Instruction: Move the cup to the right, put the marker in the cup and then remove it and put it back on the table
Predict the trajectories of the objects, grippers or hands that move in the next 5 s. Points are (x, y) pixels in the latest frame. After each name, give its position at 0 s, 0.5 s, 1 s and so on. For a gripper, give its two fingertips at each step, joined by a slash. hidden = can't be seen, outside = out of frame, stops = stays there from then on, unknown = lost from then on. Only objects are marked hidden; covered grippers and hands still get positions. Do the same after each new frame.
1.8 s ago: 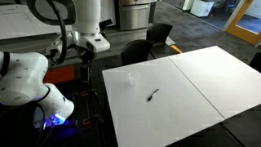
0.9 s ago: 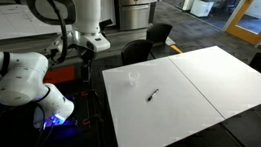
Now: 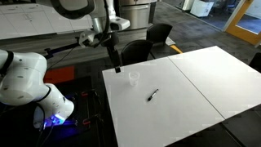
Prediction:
gripper: (119, 72)/(115, 63) (137, 66)/(126, 60) (138, 65)/(128, 60) (140, 71)/(130, 65) (141, 76)/(132, 70) (142, 78)/(132, 73) (142, 77)/(133, 72) (144, 77)/(134, 73) (144, 79)/(135, 75) (143, 81)/(136, 78) (141, 80)/(139, 79)

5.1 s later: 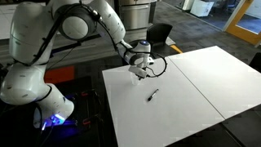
clear plastic cup: (136, 78) (138, 77) (147, 74) (157, 75) (166, 80) (170, 87) (174, 94) (176, 100) (174, 105) (172, 108) (172, 108)
gripper: (141, 80)/(140, 79) (142, 78)/(142, 78) (150, 74)/(150, 74) (160, 76)/(160, 76) (169, 81)/(169, 81) (173, 89)/(173, 88) (176, 94)/(176, 94) (180, 105)/(180, 104) (176, 110)/(175, 110) (176, 113)/(175, 113) (176, 114)/(175, 111)

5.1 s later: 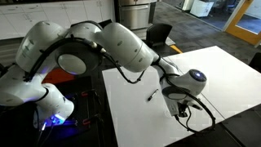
gripper: (177, 115)/(175, 110) (181, 116)/(175, 104) (177, 107)/(168, 94) (162, 93)/(150, 86) (152, 82)/(140, 78) (152, 85)/(141, 81) (156, 87)/(145, 84) (159, 90)/(149, 86) (161, 93)/(151, 89) (161, 95)/(151, 90) (159, 95)/(154, 92)

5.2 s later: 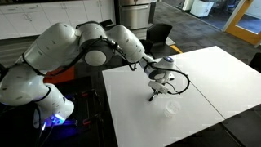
black and white marker: (154, 96) (154, 95) (153, 91) (150, 87) (148, 87) (150, 86) (152, 85) (163, 85) (179, 88) (184, 95) (184, 98)
gripper: (158, 94)/(155, 93) (157, 94)/(155, 93) (156, 88)/(154, 87) (153, 85)/(151, 85) (150, 88)/(148, 87) (152, 87)/(150, 87) (151, 87)/(148, 86) (163, 87)/(160, 86) (178, 92)/(175, 92) (183, 96)/(180, 97) (182, 98)/(180, 99)

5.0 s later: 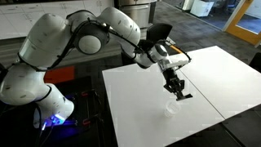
black and white marker: (184, 98) (180, 101) (177, 104) (176, 107) (173, 109) (171, 105) stops
gripper: (182, 98)/(180, 99) (178, 101)/(176, 102) (175, 104)/(173, 104) (175, 105)/(173, 105) (178, 103)/(172, 105) (183, 98)/(170, 102) (184, 92)/(170, 95) (182, 91)/(165, 90) (177, 96)/(161, 89) (174, 98)/(162, 87) (176, 101)/(164, 89)

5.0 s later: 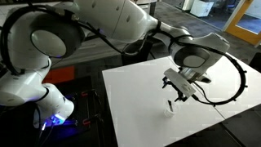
gripper: (176, 101)/(164, 89) (176, 98)/(169, 85) (176, 99)/(173, 85) (169, 101)/(169, 87) (169, 101)/(169, 88) (172, 106)/(175, 93) (170, 107)/(175, 95) (168, 108)/(174, 97) (168, 108)/(174, 97) (168, 107)/(173, 98) (169, 107)/(173, 99)

